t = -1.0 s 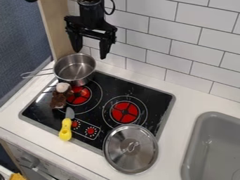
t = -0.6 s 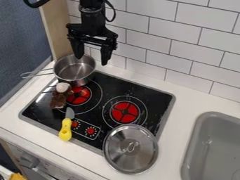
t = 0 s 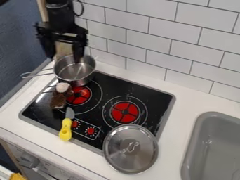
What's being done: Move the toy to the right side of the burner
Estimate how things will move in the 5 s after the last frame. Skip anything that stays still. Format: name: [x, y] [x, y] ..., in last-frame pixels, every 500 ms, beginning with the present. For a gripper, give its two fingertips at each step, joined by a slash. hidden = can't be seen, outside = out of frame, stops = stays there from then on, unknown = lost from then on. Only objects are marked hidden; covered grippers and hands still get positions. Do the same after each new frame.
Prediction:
brown plush monkey: [61, 95] [61, 95] [61, 95] [61, 96] [60, 96] [59, 96] [59, 87] [69, 79] [126, 83] [137, 98] [150, 111]
black robot gripper: [51, 59]/[77, 63] [37, 70]/[63, 74] [40, 84]/[65, 88] [43, 96]/[66, 99] [47, 99]/[63, 101] [52, 102]/[60, 103] [52, 93]/[58, 95] [62, 85]/[69, 87] [120, 90]/[127, 92] [132, 105]/[138, 107] [144, 118]/[152, 120]

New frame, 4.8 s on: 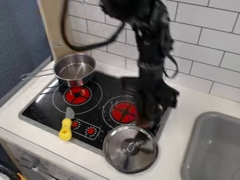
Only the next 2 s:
brown plush monkey: [148, 110] [155, 113] [159, 114] stops
black robot gripper: [142, 116]/[149, 119] [148, 120]/[157, 122] [145, 112]/[158, 115] [129, 86]/[149, 90] [113, 60]/[141, 66]

